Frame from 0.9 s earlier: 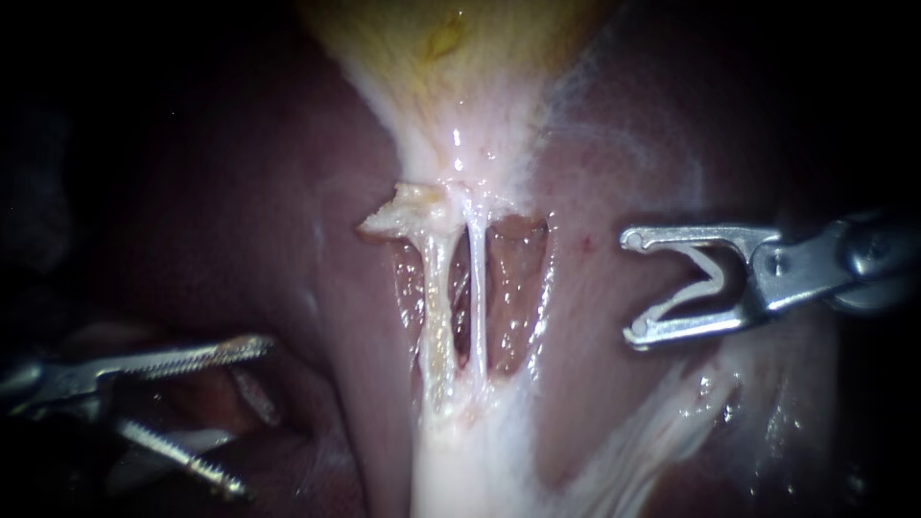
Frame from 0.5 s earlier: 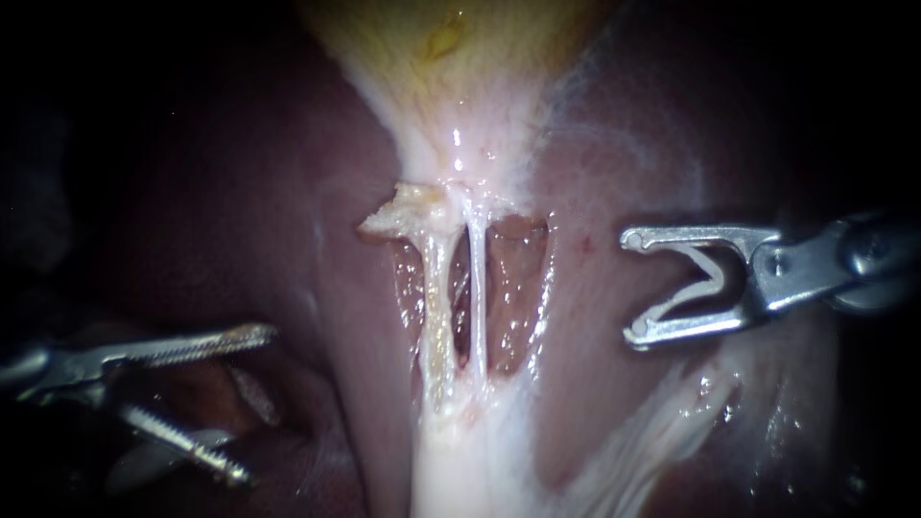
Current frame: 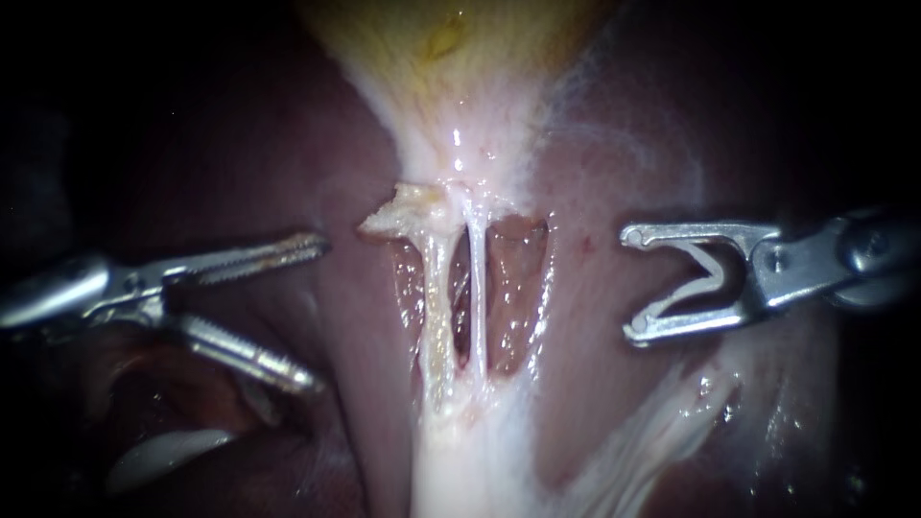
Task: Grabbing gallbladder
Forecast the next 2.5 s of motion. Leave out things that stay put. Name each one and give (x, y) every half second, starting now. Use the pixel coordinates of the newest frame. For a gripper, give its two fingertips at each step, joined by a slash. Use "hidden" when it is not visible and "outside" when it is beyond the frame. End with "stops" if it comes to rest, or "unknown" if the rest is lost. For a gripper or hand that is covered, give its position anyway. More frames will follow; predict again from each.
left gripper: (327, 245)/(318, 387) (355, 177)/(350, 317) (394, 171)/(389, 298) (412, 184)/(406, 285) (412, 199)/(408, 263) (413, 214)/(411, 242)

